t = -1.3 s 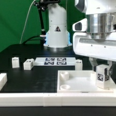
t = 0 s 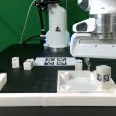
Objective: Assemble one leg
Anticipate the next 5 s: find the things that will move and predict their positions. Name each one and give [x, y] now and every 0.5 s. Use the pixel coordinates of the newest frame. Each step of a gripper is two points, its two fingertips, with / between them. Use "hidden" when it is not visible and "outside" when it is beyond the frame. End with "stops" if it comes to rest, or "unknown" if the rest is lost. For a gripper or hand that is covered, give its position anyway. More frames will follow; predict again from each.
gripper: [94, 71]/outside [93, 73]/[114, 71] [99, 73]/[108, 72] [99, 72]/[109, 72] [99, 72]/[108, 73] [100, 72]/[107, 74] [94, 72]/[114, 74] [92, 72]/[115, 72] [91, 74]/[111, 71] [97, 73]/[107, 72] [97, 72]/[107, 73]

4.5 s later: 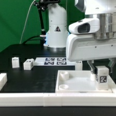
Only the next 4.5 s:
white table leg with tags: [102, 78] [102, 78] [103, 78] [103, 78] [103, 78] [103, 78] [102, 78] [98, 78] [95, 78] [92, 78]
white square tabletop: [84, 82] [84, 83] [84, 83] [84, 83] [84, 83] [84, 83] [83, 83] [81, 82] [78, 82] [76, 82]
gripper: [97, 73]/[107, 72] [97, 72]/[107, 73] [100, 72]/[107, 73] [96, 71]/[112, 74] [93, 72]/outside [92, 76]/[112, 73] [96, 75]/[107, 74] [98, 75]/[107, 74] [95, 74]/[106, 75] [88, 73]/[97, 75]

